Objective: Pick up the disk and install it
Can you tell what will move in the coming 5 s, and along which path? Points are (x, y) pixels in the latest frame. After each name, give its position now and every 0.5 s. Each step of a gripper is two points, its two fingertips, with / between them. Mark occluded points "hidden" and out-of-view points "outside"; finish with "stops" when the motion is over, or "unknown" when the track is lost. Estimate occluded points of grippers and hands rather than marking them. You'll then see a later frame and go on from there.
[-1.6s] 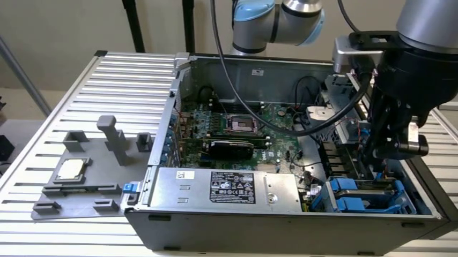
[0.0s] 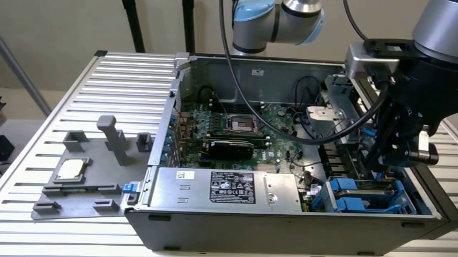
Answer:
gripper: (367, 171)/(380, 188) (366, 171)/(379, 188) (365, 171)/(378, 188) (364, 171)/(377, 188) (363, 172)/(376, 190) (362, 177)/(374, 195) (361, 180)/(373, 198) (360, 182)/(373, 200) stops

